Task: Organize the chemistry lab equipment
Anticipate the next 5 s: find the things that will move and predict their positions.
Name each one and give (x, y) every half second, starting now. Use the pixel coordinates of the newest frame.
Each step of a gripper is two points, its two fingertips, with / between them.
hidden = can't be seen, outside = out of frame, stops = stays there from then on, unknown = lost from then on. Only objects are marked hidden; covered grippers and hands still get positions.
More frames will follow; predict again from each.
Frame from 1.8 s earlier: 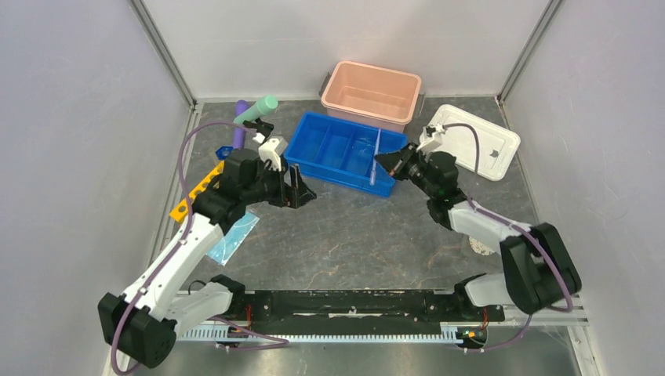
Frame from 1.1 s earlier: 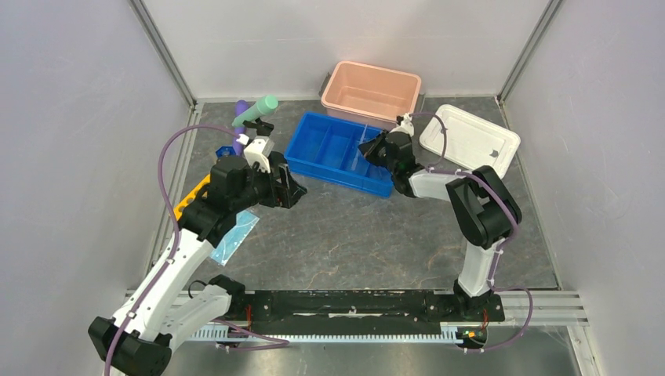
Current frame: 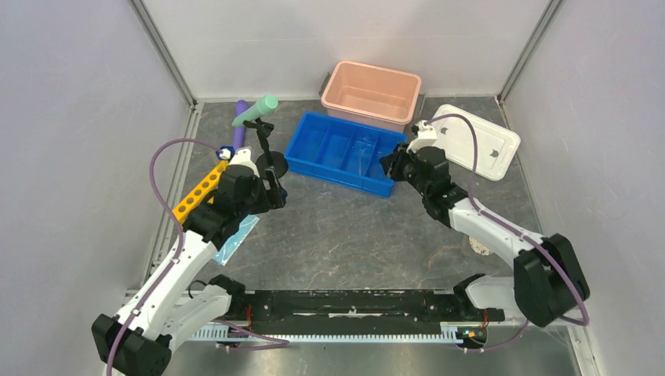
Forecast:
robot's left gripper: (260, 197)/(285, 192) (249, 221)/(269, 212) (253, 236)/(268, 226) (260, 235)/(269, 229) (278, 236)/(280, 234) (298, 227)/(300, 226) (308, 229)/(310, 228) (310, 230)/(312, 229) (311, 230)/(312, 229) (308, 224)/(316, 218) (299, 189)/(310, 188)
robot's right gripper: (382, 158)/(388, 158) (392, 172)/(398, 171) (394, 175)/(399, 174) (394, 176)/(399, 175) (393, 175)/(399, 174) (366, 192)/(371, 182) (338, 221)/(340, 207) (316, 224)/(315, 212) (310, 225)/(308, 217) (313, 225)/(313, 222) (314, 224)/(315, 221)

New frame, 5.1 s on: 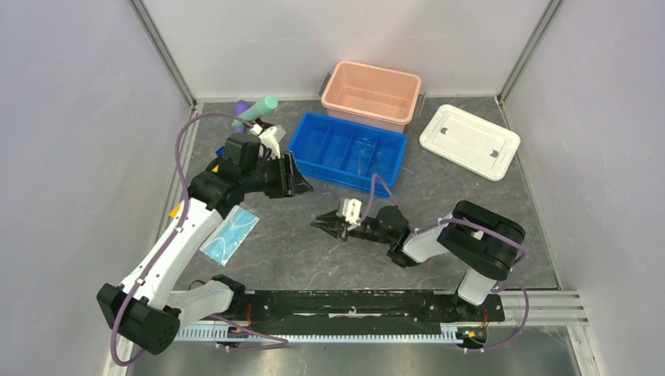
yellow test tube rack: (201, 191) (201, 191) (201, 191) (201, 191) (201, 191) (208, 197) (216, 204) stops
robot's left gripper: (300, 189)/(312, 188) (301, 193)/(311, 193) (301, 205)/(310, 205) (304, 207)/(311, 207) (304, 207)/(305, 207) (263, 190)/(264, 190) (223, 180)/(224, 180) (218, 178)/(220, 177) (217, 175)/(219, 174) (219, 179)/(222, 177) (219, 182)/(229, 175)
robot's right gripper: (311, 222)/(312, 218) (305, 217)/(306, 214) (308, 216)/(309, 213) (308, 216)/(309, 213) (308, 218)/(311, 211) (319, 225)/(330, 201) (334, 216)/(350, 188) (336, 219)/(352, 190) stops

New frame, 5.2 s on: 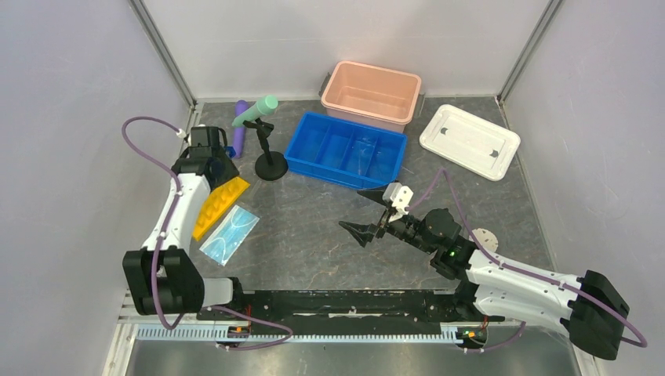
yellow test tube rack: (216, 204) (212, 200) (209, 196) (205, 192) (205, 194) (204, 194) (202, 191) (203, 193) (204, 194) stops
robot's left gripper: (222, 181)/(233, 174) (245, 197)/(257, 195) (255, 197)/(267, 198) (271, 202)/(280, 201) (273, 203)/(279, 202) (277, 203)/(278, 203) (288, 207)/(288, 207) (315, 198)/(315, 198) (354, 178)/(354, 178) (374, 178)/(374, 178) (381, 176)/(381, 176)
robot's right gripper: (339, 221)/(356, 192) (341, 221)/(358, 192) (342, 222)/(359, 193) (342, 222)/(359, 193) (344, 222)/(360, 193) (344, 221)/(361, 193) (349, 218)/(369, 193) (358, 209)/(383, 191) (376, 191)/(406, 182) (383, 189)/(413, 181) (384, 189)/(415, 181)

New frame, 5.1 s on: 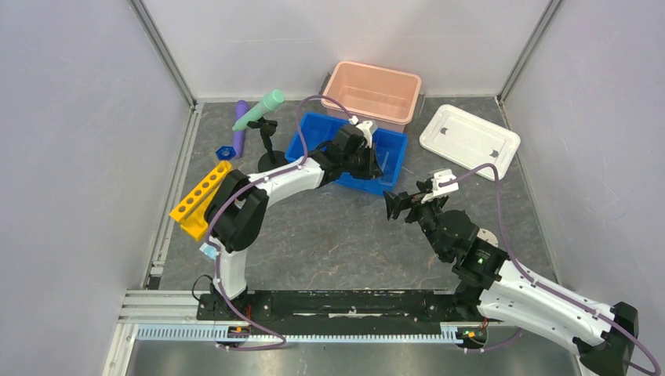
robot's left gripper: (382, 175)/(382, 175) (386, 166)/(386, 166) (381, 170)/(382, 171) (381, 169)/(385, 169) (349, 166)/(355, 167) (283, 186)/(295, 188) (258, 179)/(268, 184) (258, 184)/(266, 189) (253, 185)/(260, 190) stops
robot's right gripper: (385, 190)/(415, 181) (387, 191)/(417, 182) (387, 191)/(417, 183) (386, 192)/(416, 184) (393, 196)/(423, 193) (392, 199)/(421, 193) (394, 198)/(423, 191) stops

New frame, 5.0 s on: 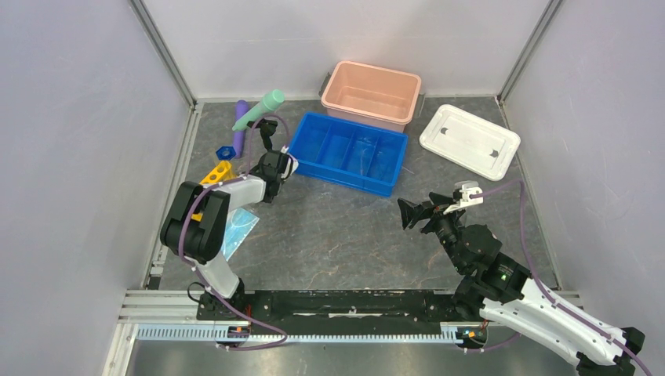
robot's left gripper: (254, 189)/(259, 193) (257, 191)/(261, 194) (251, 187)/(256, 191) (254, 189)/(258, 192) (258, 194)/(261, 197) (259, 201)/(263, 204) (260, 203)/(265, 206) (270, 208)/(273, 209) (299, 195)/(301, 196) (315, 194)/(317, 197) (306, 192)/(311, 194)
robot's right gripper: (399, 198)/(428, 192) (400, 198)/(428, 192) (400, 198)/(429, 193) (401, 198)/(429, 193) (401, 198)/(429, 194) (400, 200)/(427, 195) (401, 200)/(428, 195) (399, 202)/(425, 197) (373, 205)/(390, 196) (344, 206)/(351, 198) (345, 205)/(359, 197)

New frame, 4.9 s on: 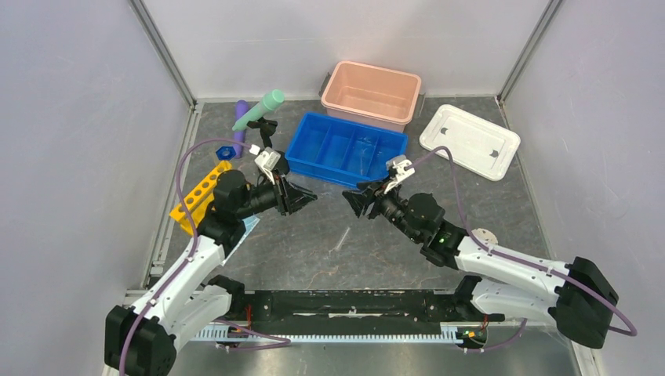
clear test tube: (342, 239) hidden hidden hidden hidden hidden hidden hidden (331, 215) (322, 214) (319, 211)
robot's left gripper: (313, 193)/(316, 195) (292, 192)/(302, 193) (283, 201)/(294, 201) (274, 200)/(287, 200) (272, 200)/(286, 199) (272, 200)/(285, 199) (271, 199)/(285, 199) (287, 200)/(300, 200) (305, 199)/(316, 200) (310, 203)/(319, 203) (317, 205)/(318, 205)
robot's right gripper: (343, 191)/(356, 184) (352, 234)/(365, 224) (365, 235)/(382, 236) (348, 224)/(362, 230) (347, 230)/(360, 237) (344, 233)/(354, 238) (352, 237)/(354, 238) (354, 224)/(356, 224) (331, 219)/(332, 218) (322, 220)/(323, 219) (322, 221)/(323, 219)

